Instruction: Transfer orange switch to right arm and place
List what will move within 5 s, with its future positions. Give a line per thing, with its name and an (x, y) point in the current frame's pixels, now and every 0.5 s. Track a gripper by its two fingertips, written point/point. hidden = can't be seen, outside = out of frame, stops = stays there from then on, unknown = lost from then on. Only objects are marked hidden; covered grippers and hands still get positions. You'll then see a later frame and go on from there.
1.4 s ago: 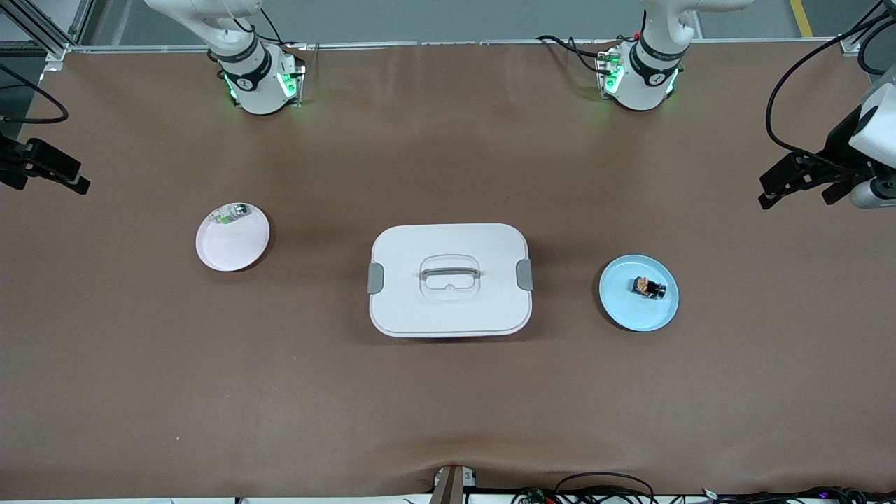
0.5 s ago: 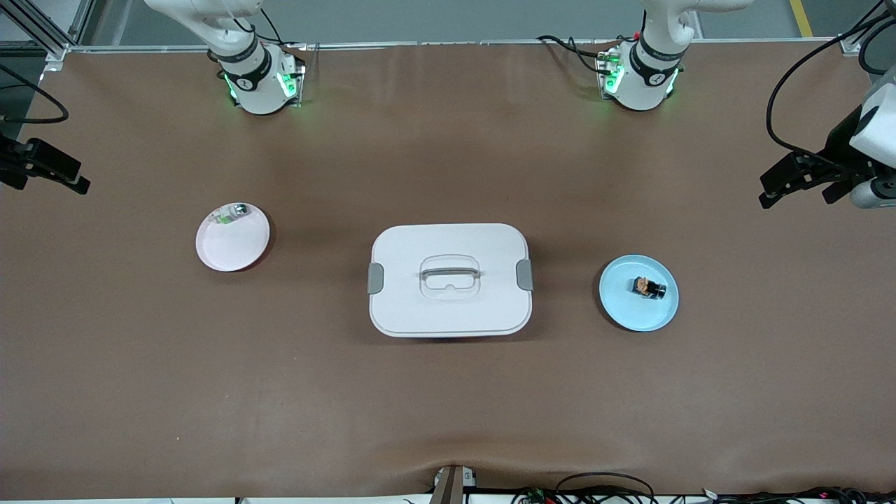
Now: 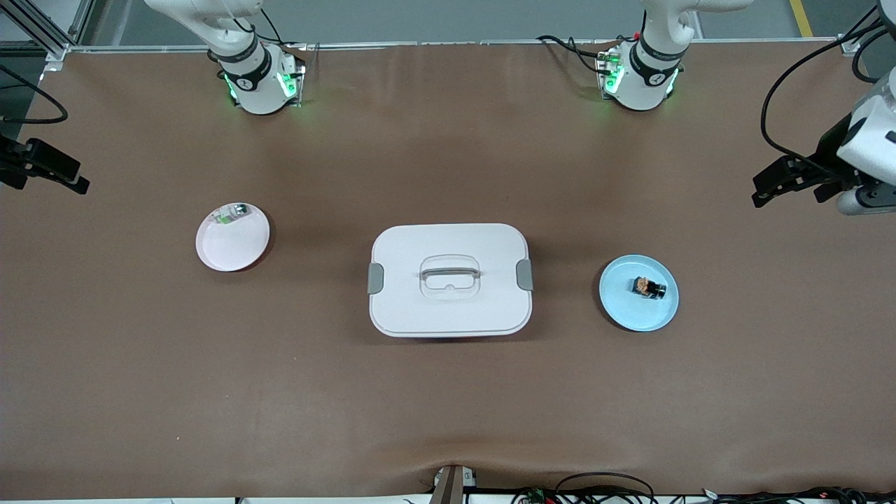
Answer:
robot's left gripper: (757, 203)/(814, 198) (719, 227)/(770, 224) (686, 251)/(733, 256) (666, 271)/(709, 280) (651, 278)/(691, 289) (643, 281)/(681, 292) (633, 279)/(669, 291) (630, 284)/(666, 296) stops
robot's right gripper: (26, 184)/(84, 188) (25, 184)/(83, 188) (25, 183)/(83, 188) (25, 183)/(83, 188) (24, 183)/(82, 188) (18, 182)/(76, 187) (5, 166)/(65, 171) (10, 169)/(70, 174) (13, 177)/(75, 182) stops

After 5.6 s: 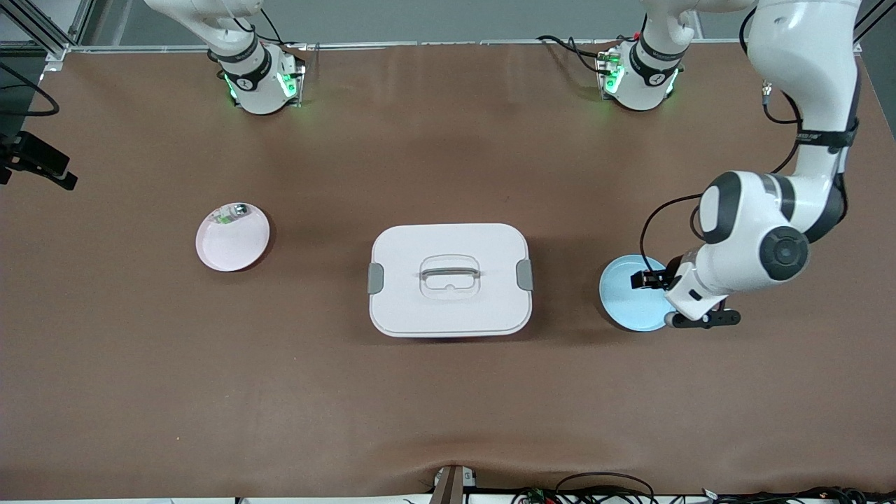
orange and black switch: (645, 283) (637, 277) (635, 258) (578, 230) (520, 203) (468, 183) (447, 178) stops
robot's left gripper: (637, 284)/(667, 282) (629, 286)/(652, 268) (633, 274)/(640, 242) (593, 255)/(592, 217) (521, 228)/(521, 189) (466, 201)/(471, 164) (447, 194)/(452, 158) stops
robot's right gripper: (10, 179)/(72, 184) (11, 179)/(72, 184) (9, 179)/(70, 185) outside/(59, 186) outside/(57, 188) (61, 183)/(115, 184) (181, 198)/(217, 187) (284, 190)/(315, 179) (345, 181)/(374, 167) (400, 175)/(432, 160) (416, 183)/(447, 171)

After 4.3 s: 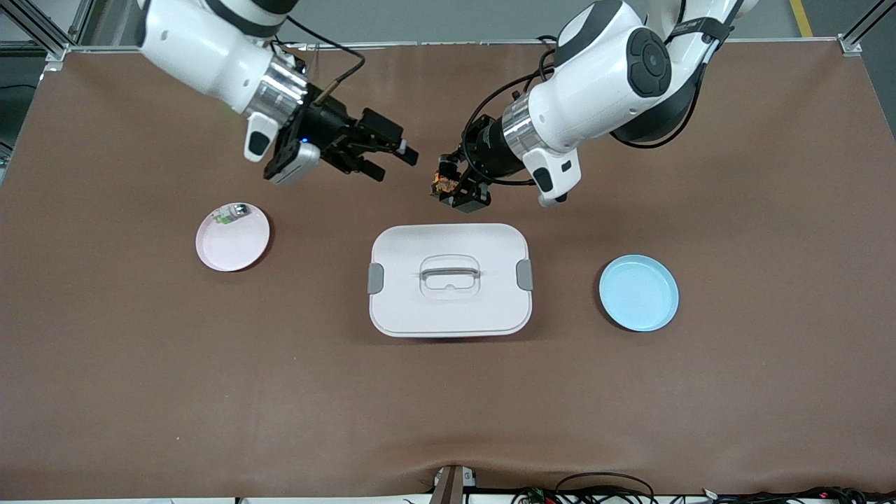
orange and black switch: (444, 182) (443, 182) (443, 182) (442, 182) (443, 182) (443, 182) (427, 192) (371, 211) (281, 234) (222, 252) (209, 253)
robot's left gripper: (444, 200)/(449, 164) (444, 200)/(449, 164) (444, 200)/(449, 165) (444, 200)/(449, 165) (445, 201)/(449, 166) (446, 204)/(451, 162) (449, 209)/(454, 162) (463, 219)/(478, 179) (527, 231)/(553, 197) (596, 245)/(630, 219) (688, 264)/(726, 244)
robot's right gripper: (385, 177)/(416, 162) (410, 181)/(441, 168) (426, 186)/(458, 173) (441, 189)/(459, 181) (447, 188)/(459, 183) (447, 188)/(458, 183) (443, 190)/(455, 185) (369, 210)/(383, 204) (260, 241)/(274, 231) (217, 258)/(228, 245) (205, 269)/(212, 255)

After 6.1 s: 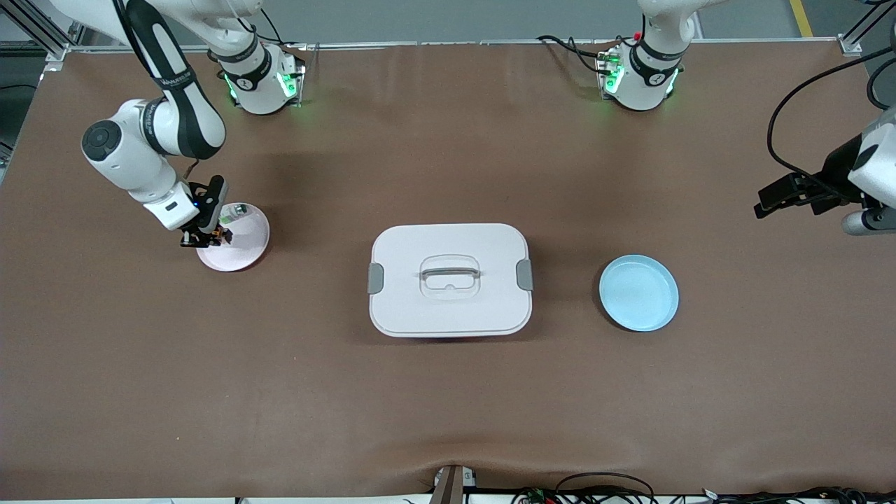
orange and black switch: (214, 237) (220, 238) (227, 240) stops
robot's left gripper: (759, 214)/(812, 210) (754, 211)/(807, 208) (756, 212)/(809, 209) (752, 213)/(804, 210) (760, 213)/(813, 210) (770, 195)/(826, 192) (771, 186)/(828, 183) stops
robot's right gripper: (215, 244)/(218, 232) (220, 250)/(224, 238) (235, 251)/(238, 240) (232, 250)/(236, 239) (232, 252)/(240, 231) (231, 252)/(241, 219) (216, 253)/(234, 219) (175, 260)/(204, 224) (107, 257)/(153, 227) (33, 250)/(93, 238) (3, 246)/(67, 241)

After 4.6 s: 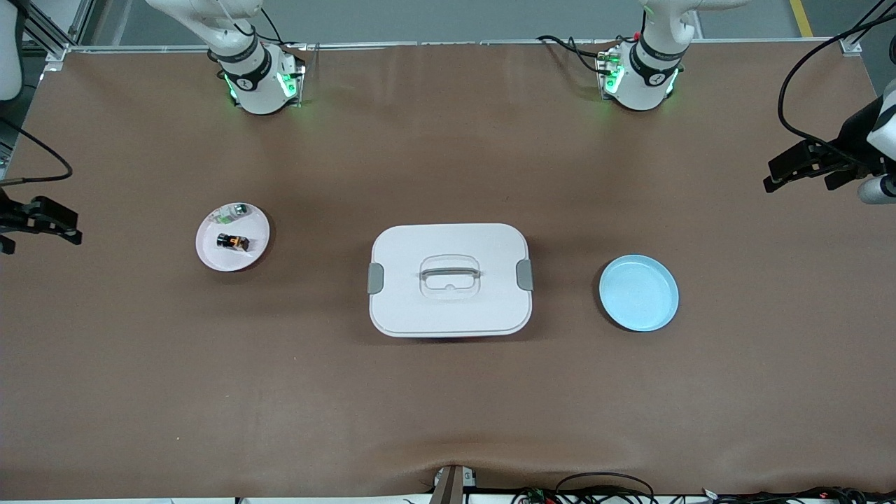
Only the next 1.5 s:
robot's right gripper: (15, 248)/(77, 240) (11, 241)/(75, 235) (23, 224)/(87, 216) (15, 210)/(82, 203)

